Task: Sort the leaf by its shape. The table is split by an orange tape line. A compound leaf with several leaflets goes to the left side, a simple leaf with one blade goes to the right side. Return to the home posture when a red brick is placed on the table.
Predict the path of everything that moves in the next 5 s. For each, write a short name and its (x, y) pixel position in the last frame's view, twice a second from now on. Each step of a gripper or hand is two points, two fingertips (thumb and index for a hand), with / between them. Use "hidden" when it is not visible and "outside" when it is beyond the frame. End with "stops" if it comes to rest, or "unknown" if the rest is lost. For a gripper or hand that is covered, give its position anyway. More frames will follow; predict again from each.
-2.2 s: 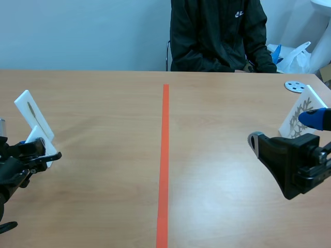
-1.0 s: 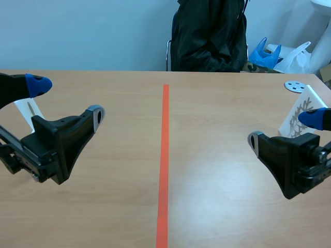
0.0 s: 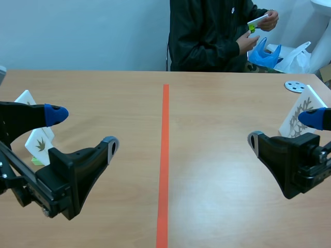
white card with compound leaf sprig: (258, 21) (219, 63) (180, 105) (167, 157) (164, 170) (164, 170) (164, 170) (164, 170) (164, 170) (164, 170) (160, 174)
hand on the left: (250, 32)/(259, 36) (214, 67)/(216, 77) (178, 102)/(173, 117) (174, 153)/(156, 162) (176, 163)/(152, 167) outside outside outside outside (242, 63)/(248, 70) (242, 65)/(244, 71)
hand on the right: (265, 15)/(259, 24) outside outside outside outside outside outside outside outside (240, 34)/(241, 48) (240, 33)/(241, 47)
robot's left gripper: (66, 116)/(111, 139) (78, 121)/(122, 145) (78, 121)/(122, 145) (78, 121)/(122, 145) (78, 121)/(122, 145) (78, 121)/(122, 145) (78, 121)/(122, 145) (78, 121)/(122, 145) (66, 115)/(111, 138) (54, 110)/(100, 133) (54, 110)/(100, 133)
robot's right gripper: (254, 137)/(299, 118) (254, 137)/(299, 118) (254, 137)/(299, 118) (254, 137)/(299, 118) (254, 137)/(299, 118) (254, 137)/(299, 118) (225, 149)/(265, 128) (182, 164)/(215, 140) (161, 181)/(187, 150) (141, 198)/(166, 162) (150, 186)/(162, 169)

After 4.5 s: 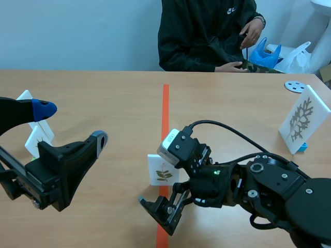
white card with compound leaf sprig: (164, 170) (160, 174) (163, 171) (191, 138) (243, 132) (258, 138) (274, 145) (278, 149) (279, 151) (281, 154) (281, 155)
white card with fern leaf: hidden hidden hidden hidden hidden hidden hidden hidden hidden (246, 30) (223, 43)
hand on the left: (242, 63)/(248, 70) (242, 65)/(244, 71) (243, 67)/(242, 72) (243, 67)/(242, 72) (243, 68)/(243, 72) (242, 69)/(245, 72) (242, 70)/(247, 72) (243, 62)/(249, 65) (244, 53)/(250, 56) (244, 44)/(251, 47) (221, 51)/(225, 60)
hand on the right: (240, 34)/(241, 48) (240, 33)/(241, 47) (239, 33)/(240, 47) (240, 33)/(240, 48) (241, 34)/(241, 49) outside outside outside outside (250, 33)/(247, 37) outside
robot's right gripper: (141, 198)/(166, 162) (150, 186)/(162, 169) (155, 179)/(157, 176) (182, 138)/(184, 136) (248, 125)/(250, 124) (265, 137)/(268, 137) (269, 141)/(272, 141) (278, 149)/(287, 149) (275, 128)/(296, 128) (277, 97)/(301, 95) (264, 119)/(309, 105)

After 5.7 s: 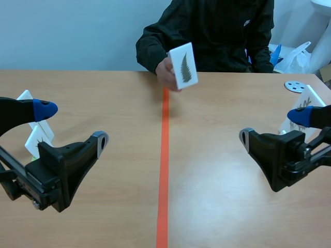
white card with fern leaf: (184, 66) (161, 157) (162, 163) (162, 163) (162, 163) (162, 163) (162, 163) (162, 163) (162, 164) (163, 164) (181, 142)
hand on the left: (178, 67)/(179, 85) (169, 150)/(151, 160) (179, 98)/(153, 117) outside outside outside outside outside outside outside outside
hand on the right: outside outside outside outside outside outside outside (250, 72)/(253, 75) outside (268, 64)/(267, 71) (257, 58)/(257, 63)
robot's right gripper: (246, 133)/(289, 116) (241, 127)/(285, 108) (241, 128)/(285, 109) (223, 134)/(266, 109) (192, 145)/(229, 121) (168, 168)/(197, 139) (147, 182)/(173, 149) (156, 170)/(168, 156) (159, 167)/(166, 159) (162, 165)/(164, 163) (174, 147)/(175, 145)

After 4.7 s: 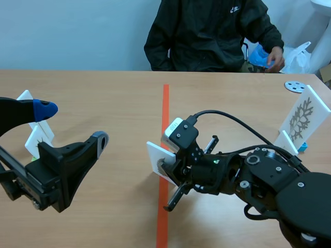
white card with compound leaf sprig: (281, 155) (281, 155) (281, 155) hidden hidden (290, 155) stops
white card with fern leaf: (163, 164) (193, 127) (246, 145) (279, 145) (284, 158) (286, 158) (284, 167) stops
white card with broad three-lobed leaf: hidden hidden hidden hidden (263, 62) (253, 32) (245, 34) (243, 32) (232, 51) (204, 102) (177, 152)
hand on the left: outside outside outside outside outside (232, 51)/(236, 57) (237, 41)/(243, 43) (236, 38)/(243, 37) (227, 55)/(230, 55) (206, 100)/(199, 102) (185, 145)/(169, 149)
hand on the right: (268, 64)/(267, 71) (249, 53)/(250, 57) (257, 64)/(262, 66) outside (263, 59)/(269, 57) (258, 25)/(257, 33) (252, 27)/(248, 35) (254, 49)/(251, 56) (257, 64)/(254, 72) outside outside
robot's right gripper: (162, 164)/(163, 162) (191, 127)/(193, 126) (243, 146)/(245, 145) (275, 145)/(277, 144) (280, 157)/(282, 157) (281, 157)/(284, 157) (280, 157)/(285, 157) (272, 155)/(292, 153) (267, 100)/(308, 91) (254, 122)/(294, 104) (250, 132)/(290, 113)

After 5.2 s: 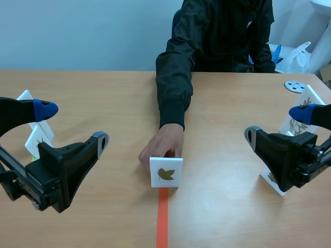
white card with broad three-lobed leaf: (166, 173) (166, 173) (166, 173) (166, 173) (166, 173) (166, 173) (166, 173) (166, 172) (164, 170) (145, 164) (98, 150)
hand on the left: (177, 163)/(157, 168) (215, 111)/(209, 115) (244, 70)/(250, 73) (241, 71)/(246, 73) (246, 68)/(251, 71) (206, 1)/(209, 1) (197, 5)/(194, 5) (234, 19)/(240, 25) (241, 50)/(246, 54) (245, 68)/(250, 71) (245, 69)/(250, 72)
robot's left gripper: (56, 111)/(101, 134) (57, 111)/(102, 134) (60, 118)/(103, 143) (67, 144)/(101, 174) (106, 158)/(130, 192) (127, 165)/(144, 201) (155, 160)/(176, 193) (161, 156)/(174, 174) (166, 164)/(167, 166) (162, 156)/(163, 157) (110, 126)/(112, 127)

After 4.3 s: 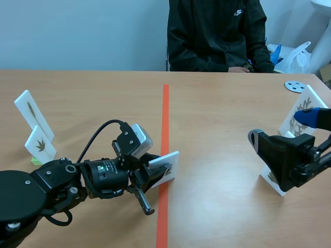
white card with broad three-lobed leaf: (163, 169) (116, 155) (69, 141) (36, 159) (26, 169) (28, 173) (29, 176) stops
hand on the left: (245, 68)/(250, 71) (245, 68)/(250, 72) (245, 69)/(250, 72) (245, 69)/(249, 72) (245, 69)/(249, 72) (245, 69)/(249, 72) (244, 69)/(248, 72) (244, 69)/(249, 72) (244, 70)/(249, 73) (244, 69)/(249, 72) (248, 61)/(252, 66)
hand on the right: outside outside outside outside outside outside outside (265, 50)/(269, 52) (255, 53)/(258, 56) outside (255, 36)/(262, 35)
robot's left gripper: (166, 164)/(167, 165) (135, 126)/(136, 127) (71, 134)/(73, 134) (37, 153)/(38, 153) (24, 163)/(26, 162) (25, 170)/(29, 169) (8, 163)/(43, 155) outside/(48, 123) (57, 100)/(100, 119) (63, 113)/(105, 134) (64, 122)/(105, 145)

